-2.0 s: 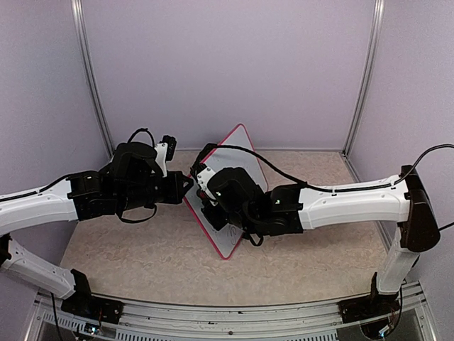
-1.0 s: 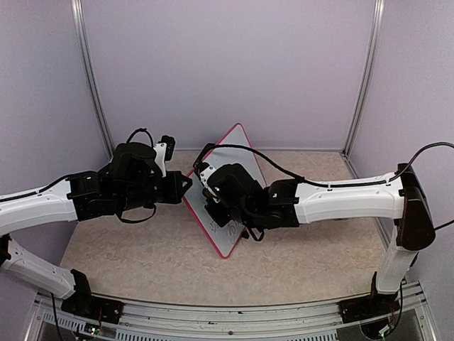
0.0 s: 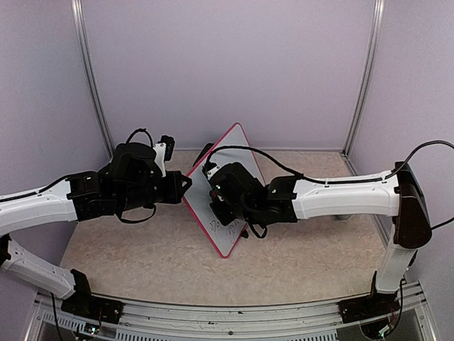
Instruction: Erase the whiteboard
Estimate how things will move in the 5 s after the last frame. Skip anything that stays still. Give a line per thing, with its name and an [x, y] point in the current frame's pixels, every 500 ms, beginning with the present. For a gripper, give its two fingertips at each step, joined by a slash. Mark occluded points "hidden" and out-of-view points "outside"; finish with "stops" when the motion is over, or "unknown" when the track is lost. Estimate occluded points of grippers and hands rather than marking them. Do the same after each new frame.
red and black eraser: [216, 200] [216, 203] [218, 206] [216, 189] [222, 193] [224, 190] [221, 182] [226, 184] [218, 184] [222, 191] [231, 189]
robot's right gripper: [216, 202]/[223, 197] [206, 198]/[214, 193] [217, 206]/[224, 201] [212, 189]/[219, 184] [219, 194]/[226, 190] [220, 189]/[227, 184] [218, 182]/[225, 178] [228, 186]/[235, 182] [212, 184]/[219, 179] [222, 193]/[229, 189] [230, 190]/[237, 186]

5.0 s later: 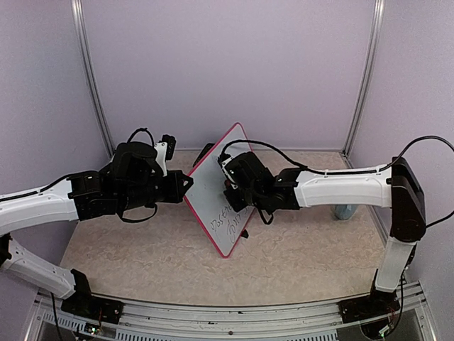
red and black eraser: [232, 190] [223, 175] [233, 176] [226, 172] [230, 176] [226, 173] [231, 179] [233, 181] [235, 181] [236, 183] [234, 175]
robot's right gripper: [231, 191]/[237, 186] [220, 177]/[227, 173] [230, 178]/[237, 175] [222, 172]/[228, 168] [227, 180]/[233, 176] [221, 172]/[227, 168] [228, 183]/[235, 179] [228, 178]/[235, 174] [232, 184]/[239, 180] [232, 183]/[239, 179] [231, 177]/[238, 173]

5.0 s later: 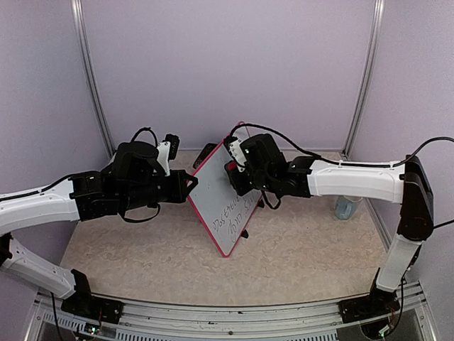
red and black eraser: [234, 174] [235, 179] [231, 170] [238, 185] [232, 167] [238, 178] [233, 175] [238, 179] [238, 171] [241, 173] [237, 161]
robot's right gripper: [231, 175]/[237, 171] [234, 186]/[241, 181] [227, 172]/[234, 168] [235, 186]/[242, 182] [228, 168]/[235, 164] [235, 179]/[242, 175] [224, 172]/[231, 168] [237, 183]/[244, 180] [232, 169]/[240, 166] [239, 174]/[246, 171] [233, 162]/[240, 159]

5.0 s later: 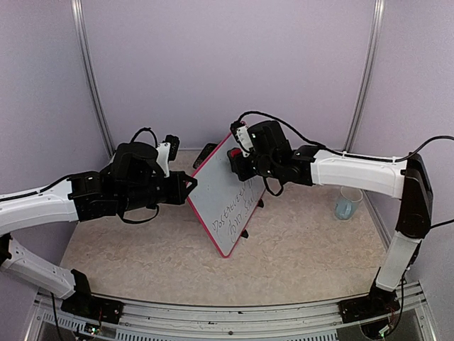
red and black eraser: [236, 161] [240, 170] [239, 158] [243, 175] [239, 164] [241, 165] [244, 168] [241, 161] [244, 163] [245, 163] [248, 167]
robot's right gripper: [233, 162]/[240, 159] [236, 171]/[243, 168] [235, 159]/[242, 156] [239, 180]/[246, 177] [236, 168]/[243, 164] [241, 171]/[248, 168] [239, 166]/[246, 163] [239, 163]/[246, 160] [241, 165]/[248, 162] [240, 161]/[247, 159] [245, 170]/[252, 167]

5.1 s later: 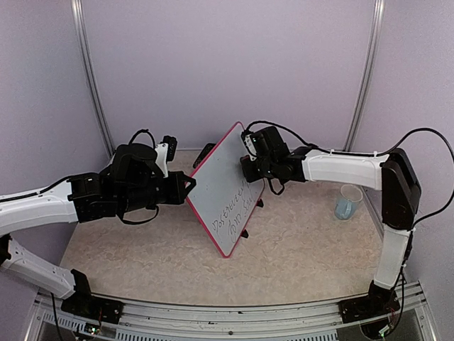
red and black eraser: [248, 167] [244, 164] [240, 162] [236, 159] [239, 166] [248, 176] [239, 186] [222, 218] [215, 229] [218, 232] [222, 238]
robot's right gripper: [244, 168]/[251, 165] [239, 159]/[246, 156] [248, 166]/[254, 164] [233, 159]/[240, 157] [240, 168]/[247, 165] [243, 177]/[250, 174] [236, 192]/[242, 187] [220, 229]/[226, 222] [213, 228]/[220, 222] [215, 229]/[222, 224] [219, 238]/[226, 234]

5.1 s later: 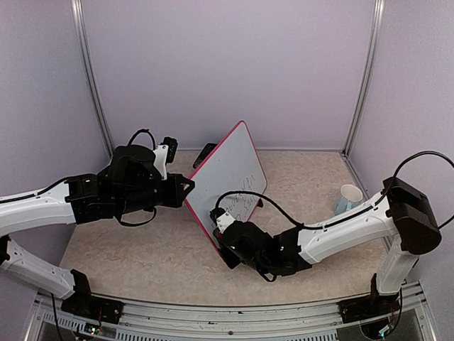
red and black eraser: [223, 239] [218, 233] [213, 225] [220, 229] [217, 224] [215, 217] [220, 219] [222, 218] [226, 214] [227, 216] [227, 220]
robot's right gripper: [220, 240]/[227, 235] [214, 230]/[221, 224] [212, 224]/[219, 219] [220, 231]/[227, 226] [213, 223]/[220, 217] [211, 216]/[218, 211] [219, 221]/[226, 217] [215, 212]/[222, 207] [218, 210]/[225, 206] [224, 216]/[231, 212] [213, 212]/[220, 208]

